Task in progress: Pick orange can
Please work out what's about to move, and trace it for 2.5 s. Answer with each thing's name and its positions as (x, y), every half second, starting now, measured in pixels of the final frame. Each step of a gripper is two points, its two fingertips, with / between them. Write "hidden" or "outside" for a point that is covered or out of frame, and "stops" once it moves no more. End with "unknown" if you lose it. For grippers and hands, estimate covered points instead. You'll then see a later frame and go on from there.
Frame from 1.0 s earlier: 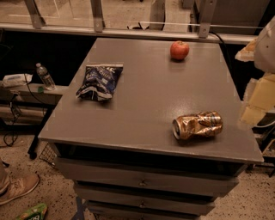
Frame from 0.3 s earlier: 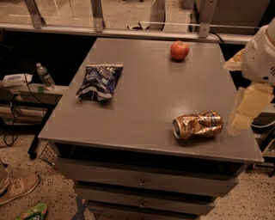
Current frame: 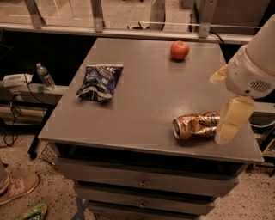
crushed orange can: (198, 125) (198, 125) (198, 125) (196, 130) (197, 130) (204, 109)
robot gripper: (210, 80)/(221, 141) (196, 95)/(207, 150) (186, 107)/(195, 153) (180, 120)/(186, 148) (182, 120)/(185, 146) (189, 98)/(192, 126)

